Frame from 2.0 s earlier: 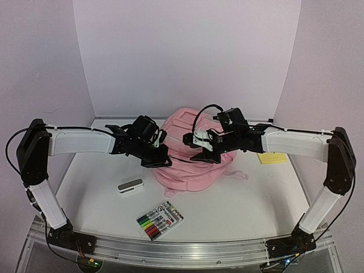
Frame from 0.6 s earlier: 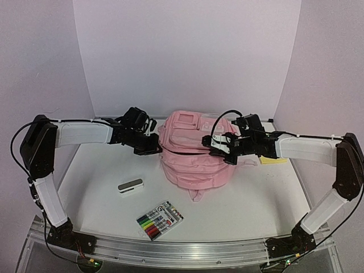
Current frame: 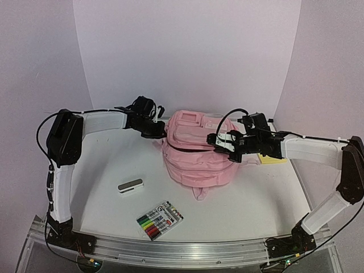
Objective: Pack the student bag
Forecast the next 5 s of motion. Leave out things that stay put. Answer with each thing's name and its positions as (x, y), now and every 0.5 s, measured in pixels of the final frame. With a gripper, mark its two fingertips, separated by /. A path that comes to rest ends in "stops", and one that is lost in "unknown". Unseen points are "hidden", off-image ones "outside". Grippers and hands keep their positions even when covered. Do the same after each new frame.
pink backpack: (200, 149) (195, 145) (195, 143) (195, 143) (195, 143) (195, 143) (195, 143) (196, 143) (195, 141) (191, 137) (188, 135)
yellow book: (267, 148) (267, 148) (267, 148) (267, 148) (265, 150) (260, 155) (254, 161) (253, 164) (249, 169) (242, 179) (235, 185)
robot's left gripper: (163, 135)/(164, 135) (125, 124)/(141, 119) (125, 122)/(143, 115) (135, 132)/(154, 125) (138, 133)/(157, 127) (162, 144)/(182, 142) (195, 165)/(215, 166) (208, 166)/(227, 166) (196, 171)/(213, 167) (179, 169)/(197, 165) (201, 193)/(216, 189)
robot's right gripper: (216, 149)/(216, 148) (194, 145)/(195, 141) (236, 117)/(250, 111) (263, 133)/(277, 131) (264, 144)/(275, 142) (261, 160)/(271, 161) (260, 149)/(271, 150) (257, 150)/(268, 149) (255, 164)/(263, 162) (245, 174)/(257, 174) (246, 179)/(256, 182)

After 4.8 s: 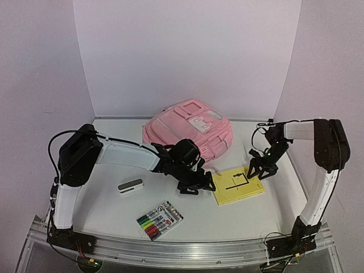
yellow book: (237, 185) (230, 184) (228, 181) (222, 186) (221, 188) (220, 190) (212, 194) (195, 200) (185, 204) stops
robot's left gripper: (197, 193)/(214, 189) (204, 192)/(216, 187) (202, 192)/(216, 186) (190, 187)/(208, 182) (190, 185)/(206, 181) (197, 191)/(209, 188) (187, 196)/(200, 192) (161, 209)/(177, 206) (160, 187)/(180, 184) (160, 187)/(176, 184) (167, 193)/(180, 189)
robot's right gripper: (248, 177)/(259, 179) (248, 180)/(252, 181) (250, 169)/(250, 169) (246, 167)/(246, 167) (244, 176)/(251, 178) (239, 182)/(246, 184) (226, 186)/(233, 188) (205, 196)/(213, 196) (206, 196)/(214, 194) (212, 200)/(219, 197) (207, 201)/(214, 202)

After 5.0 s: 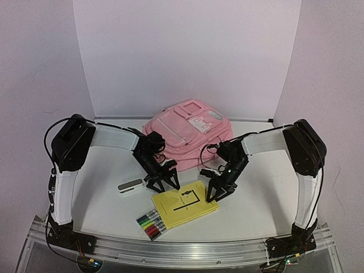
yellow book: (185, 204) (184, 208) (185, 212) (185, 210) (189, 197) (193, 185) (199, 173) (203, 163) (208, 137) (203, 113) (193, 104)
robot's left gripper: (165, 193)/(179, 189) (176, 192)/(182, 188) (181, 192)/(186, 188) (176, 189)/(185, 181) (174, 188)/(184, 182) (188, 179)/(188, 179) (189, 162)/(191, 162) (193, 154)/(195, 154) (145, 108)/(159, 98) (165, 115)/(173, 102) (175, 107)/(176, 104)
robot's right gripper: (208, 202)/(215, 201) (205, 201)/(213, 203) (207, 203)/(210, 204) (209, 198)/(209, 198) (213, 184)/(213, 184) (216, 173)/(219, 172) (231, 160)/(231, 153) (225, 157)/(224, 156) (229, 135)/(229, 135) (224, 103)/(224, 104) (219, 103)/(219, 104)

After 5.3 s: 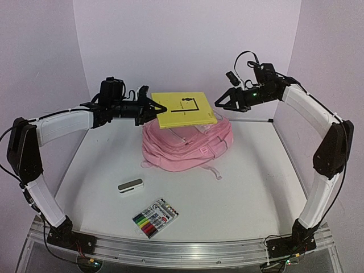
pink backpack: (188, 135) (188, 135) (189, 136) (195, 138) (209, 141) (209, 141) (209, 142) stops
yellow book: (184, 110) (155, 106) (151, 107) (150, 110) (149, 118) (139, 119) (130, 123) (130, 128) (146, 135) (174, 130) (198, 127)
robot's left gripper: (165, 111)/(165, 109) (140, 108)/(142, 106) (135, 110)/(137, 108) (138, 112)/(140, 110) (138, 122)/(140, 120) (125, 120)/(127, 118) (117, 125)/(119, 123) (118, 131)/(120, 129) (132, 138)/(134, 136) (161, 134)/(162, 132) (194, 130)/(195, 128)
robot's right gripper: (216, 104)/(224, 107) (213, 114)/(226, 114) (222, 122)/(229, 123) (239, 128)/(239, 128) (248, 122)/(258, 120) (199, 123)/(209, 114) (186, 150)/(194, 141) (192, 140)/(192, 140) (203, 117)/(203, 117) (203, 115)/(203, 115) (200, 116)/(200, 116)

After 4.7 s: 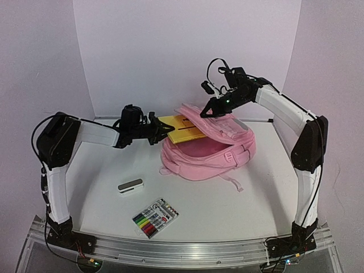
pink backpack: (208, 143) (207, 144) (208, 146) (210, 147) (215, 152) (222, 158) (226, 162) (226, 162) (226, 162) (225, 162) (221, 162)
yellow book: (185, 127) (205, 127) (209, 129) (212, 130) hidden hidden hidden hidden hidden hidden hidden
robot's left gripper: (173, 130)/(174, 129) (196, 131)/(197, 129) (198, 136)/(202, 128) (175, 129)/(186, 113) (153, 130)/(168, 118) (176, 137)/(185, 131) (183, 141)/(190, 134) (186, 149)/(191, 144) (191, 144)/(191, 144) (186, 143)/(186, 143) (181, 152)/(182, 152)
robot's right gripper: (202, 115)/(202, 115) (200, 116)/(200, 116) (200, 117)/(200, 117) (209, 117)/(209, 116) (230, 154)/(230, 154) (239, 157)/(239, 145) (245, 144)/(250, 136) (251, 141)/(258, 138) (251, 143)/(258, 145) (250, 153)/(259, 160) (245, 162)/(252, 171)

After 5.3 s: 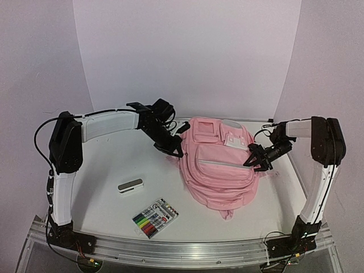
robot's left gripper: (182, 157)/(182, 157) (189, 183)/(190, 183) (170, 170)/(178, 172) (168, 153)/(179, 156) (175, 157)/(184, 167) (177, 159)/(185, 169) (181, 159)/(184, 163) (181, 160)/(182, 161) (183, 169)/(183, 169) (192, 182)/(193, 183) (203, 183)/(203, 183)
robot's right gripper: (245, 166)/(247, 171) (244, 166)/(245, 168) (243, 162)/(244, 164) (244, 161)/(244, 163) (244, 161)/(244, 163) (244, 161)/(245, 162) (244, 161)/(245, 163) (244, 162)/(245, 163) (244, 163)/(245, 164) (241, 161)/(242, 163) (239, 156)/(240, 158)

